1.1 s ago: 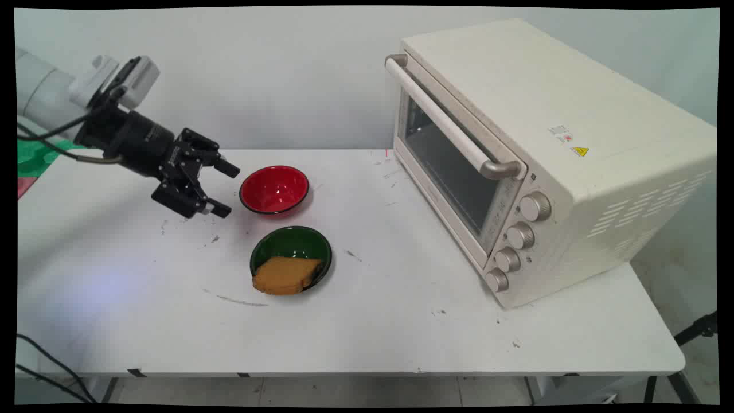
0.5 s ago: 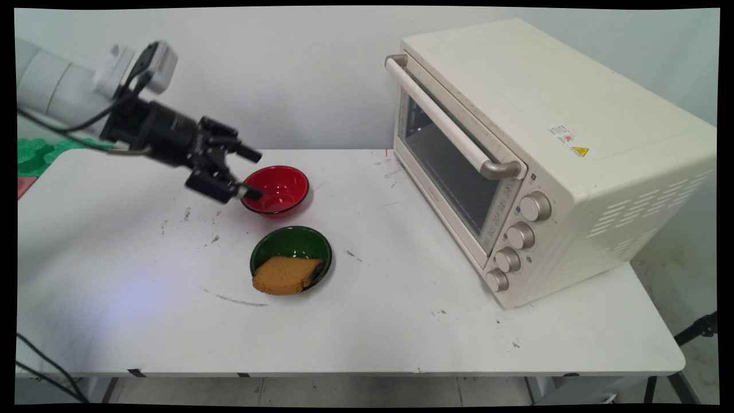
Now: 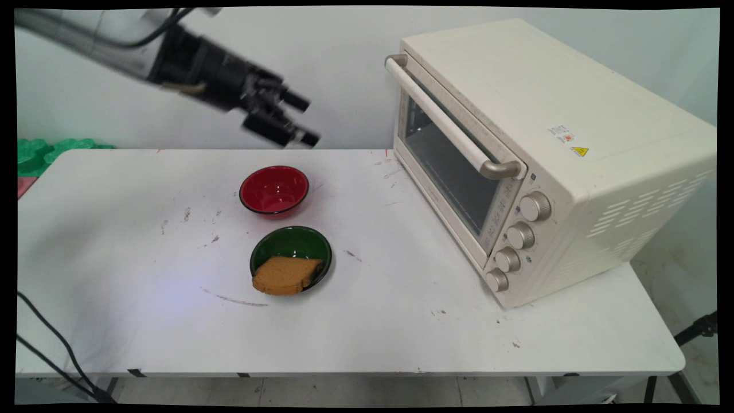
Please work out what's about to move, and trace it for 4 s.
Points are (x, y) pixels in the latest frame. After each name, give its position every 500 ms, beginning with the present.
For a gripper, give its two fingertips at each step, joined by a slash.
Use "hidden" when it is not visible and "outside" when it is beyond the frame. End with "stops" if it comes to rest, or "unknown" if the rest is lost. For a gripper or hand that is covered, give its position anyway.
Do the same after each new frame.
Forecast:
toaster oven door with handle: (450, 156) (450, 156) (450, 156) (450, 156) (450, 156) (445, 158) (439, 161) (420, 169) (402, 183)
black robot gripper: (307, 107)/(318, 141) (367, 76)/(385, 109) (420, 73)/(436, 108) (441, 88)/(454, 116) (450, 96)/(460, 119) (439, 101)/(448, 122) (418, 104)/(427, 123) (387, 126)/(395, 140) (360, 157)/(368, 167)

